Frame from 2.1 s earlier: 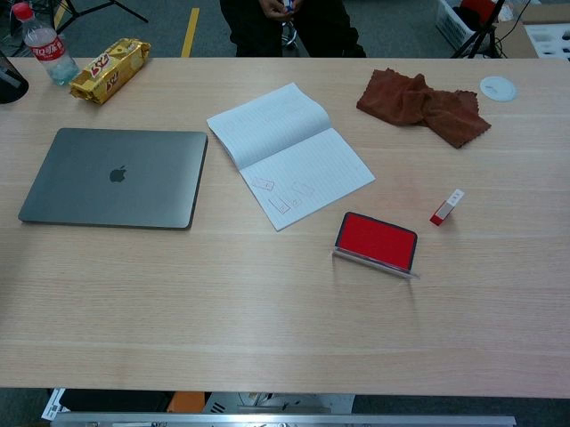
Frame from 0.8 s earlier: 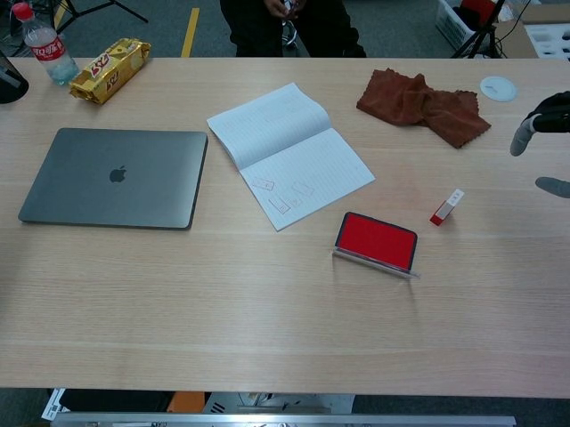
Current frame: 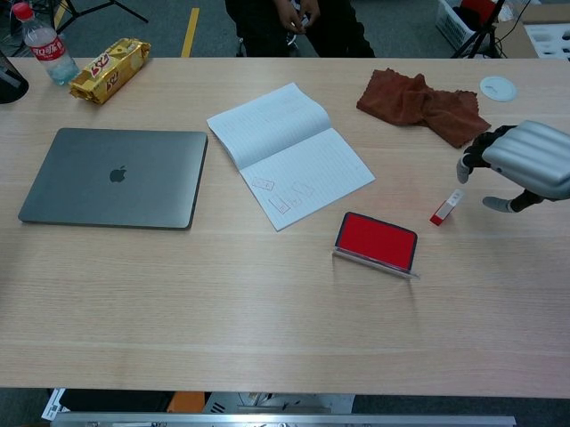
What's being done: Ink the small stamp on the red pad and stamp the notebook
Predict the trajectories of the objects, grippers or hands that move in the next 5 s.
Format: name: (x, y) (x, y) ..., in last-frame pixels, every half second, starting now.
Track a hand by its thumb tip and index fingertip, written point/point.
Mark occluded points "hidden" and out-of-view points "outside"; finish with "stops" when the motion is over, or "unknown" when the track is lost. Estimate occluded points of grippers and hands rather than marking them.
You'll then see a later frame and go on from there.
small white and red stamp: (447, 207) (447, 207) (444, 206) (444, 206) (438, 204) (414, 203) (397, 222) (394, 230) (393, 232) (395, 229) (398, 206)
silver robot hand: (484, 201)/(463, 181) (465, 205)/(444, 185) (452, 204)/(436, 189) (451, 204)/(442, 195) (445, 202)/(437, 194) (423, 200)/(414, 192) (402, 222)/(395, 216) (398, 230)/(390, 224) (397, 232)/(390, 227) (400, 229)/(392, 223) (403, 206)/(395, 200)
human hand on the left: (299, 24)/(301, 32) (326, 10)/(334, 14) (336, 2)/(337, 10) (341, 28)/(342, 36) (338, 47)/(343, 54) (340, 48)/(342, 55) (332, 44)/(344, 48) (334, 43)/(338, 51) (322, 47)/(325, 55) stops
human hand on the right: (302, 14)/(306, 26) (330, 6)/(332, 13) (339, 2)/(336, 12) (345, 21)/(343, 32) (345, 39)/(344, 49) (346, 43)/(347, 52) (341, 35)/(340, 44) (329, 37)/(330, 49) (318, 36)/(326, 50) (319, 37)/(329, 51) (322, 33)/(329, 47)

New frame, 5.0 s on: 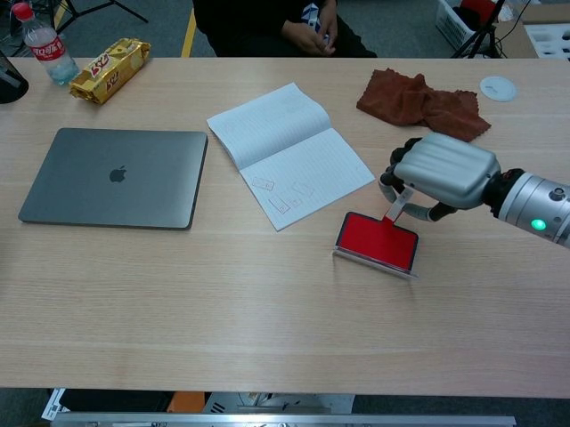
small white and red stamp: (398, 206) (378, 156) (350, 166) (346, 174) (343, 174) (342, 174) (339, 176) (340, 175) (344, 161) (341, 152) (333, 162)
silver robot hand: (403, 206)/(395, 200) (383, 155)/(375, 148) (353, 164)/(344, 156) (348, 174)/(339, 165) (345, 174)/(336, 165) (345, 174)/(336, 165) (343, 176)/(334, 168) (344, 175)/(335, 166) (347, 160)/(338, 151) (344, 152)/(336, 142) (337, 161)/(328, 152)
human hand on the left: (323, 44)/(325, 53) (325, 32)/(328, 40) (304, 32)/(307, 41) (293, 24)/(297, 38) (280, 26)/(283, 35) (272, 18)/(281, 26) (281, 9)/(287, 17) (292, 15)/(290, 26) (299, 19)/(299, 28) (312, 17)/(315, 27) (313, 19)/(319, 33)
human hand on the right: (322, 33)/(329, 47) (322, 24)/(326, 33) (302, 23)/(306, 33) (290, 13)/(299, 26) (277, 13)/(287, 29) (278, 12)/(282, 22) (285, 6)/(287, 13) (290, 6)/(294, 17) (300, 11)/(301, 21) (313, 9)/(315, 20) (312, 10)/(317, 26)

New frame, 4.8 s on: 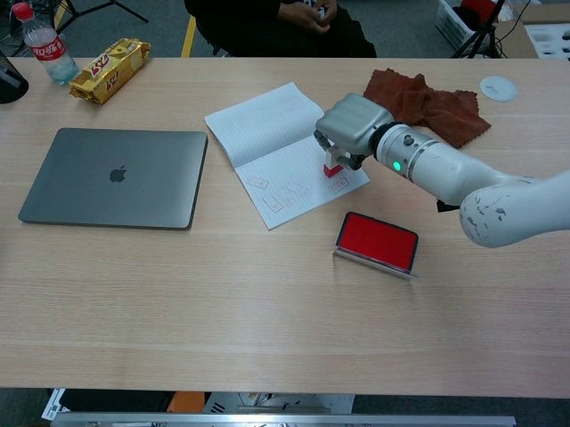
small white and red stamp: (334, 160) (332, 165) (332, 165) (332, 166) (333, 143) (330, 140) (324, 148) (323, 153) stops
silver robot hand: (338, 159)/(329, 150) (336, 164)/(327, 155) (336, 165)/(328, 156) (336, 166)/(327, 157) (338, 143)/(328, 133) (335, 140)/(324, 130) (328, 148)/(318, 138) (327, 154)/(318, 144) (329, 157)/(321, 145) stops
human hand on the left: (319, 19)/(324, 30) (304, 19)/(311, 37) (284, 16)/(294, 35) (290, 10)/(301, 33) (325, 13)/(326, 26) (329, 18)/(332, 31) (326, 19)/(330, 34) (327, 19)/(329, 35) (327, 23)/(329, 38) (325, 24)/(330, 41) (322, 21)/(329, 39)
human hand on the right: (315, 8)/(322, 23) (306, 12)/(310, 29) (290, 11)/(292, 27) (295, 9)/(296, 24) (318, 4)/(322, 17) (328, 11)/(333, 24) (328, 13)/(333, 27) (328, 12)/(332, 28) (327, 12)/(330, 30) stops

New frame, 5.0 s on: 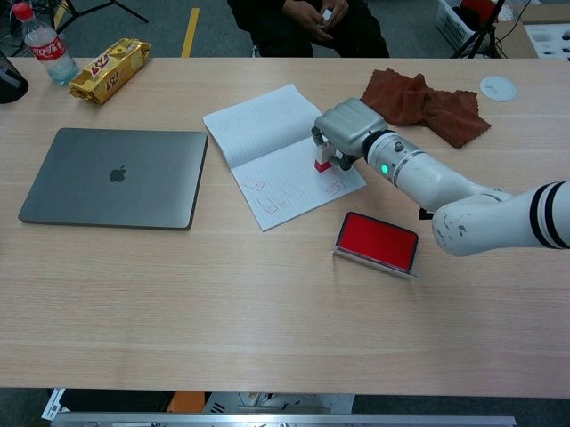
small white and red stamp: (324, 156) (322, 157) (321, 153) (362, 145) (388, 157) (385, 173) (385, 178) stops
silver robot hand: (329, 159)/(321, 147) (327, 159)/(319, 148) (326, 153)/(316, 141) (367, 147)/(358, 135) (392, 160)/(384, 149) (390, 175)/(382, 162) (390, 180)/(381, 167) (391, 182)/(382, 171) (390, 183)/(380, 170) (393, 181)/(379, 164) (437, 148)/(421, 126)

